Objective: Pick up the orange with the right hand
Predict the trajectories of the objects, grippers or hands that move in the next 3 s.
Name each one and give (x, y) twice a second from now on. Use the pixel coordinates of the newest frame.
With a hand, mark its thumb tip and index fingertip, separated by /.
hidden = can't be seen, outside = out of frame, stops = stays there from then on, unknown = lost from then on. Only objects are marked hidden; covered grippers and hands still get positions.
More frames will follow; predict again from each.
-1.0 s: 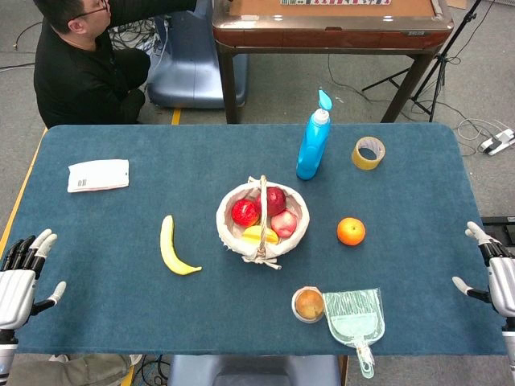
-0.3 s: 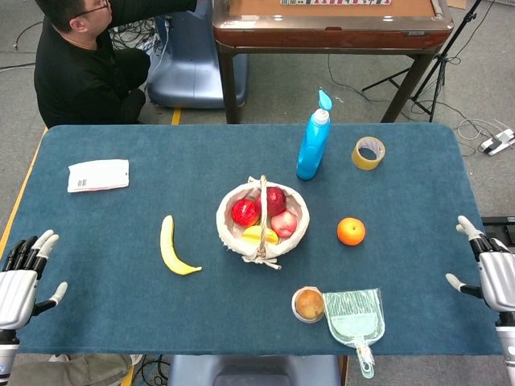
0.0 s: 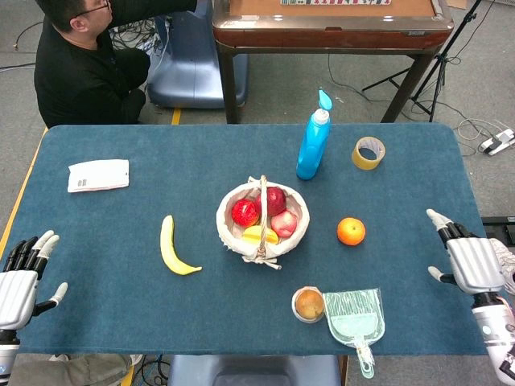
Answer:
orange: (351, 232) (351, 232) (351, 232) (350, 230) (348, 221) (308, 219) (274, 231)
left robot hand: (65, 285)/(57, 237) (63, 286)/(55, 239) (61, 288)/(52, 240) (61, 288)/(52, 240) (59, 287)/(49, 240) (56, 289)/(46, 240) (51, 290)/(40, 242)
right robot hand: (430, 269)/(428, 211) (382, 255)/(369, 203) (365, 251)/(351, 204) (357, 246)/(347, 212) (354, 236)/(346, 203) (315, 236)/(305, 199) (303, 236)/(287, 188)

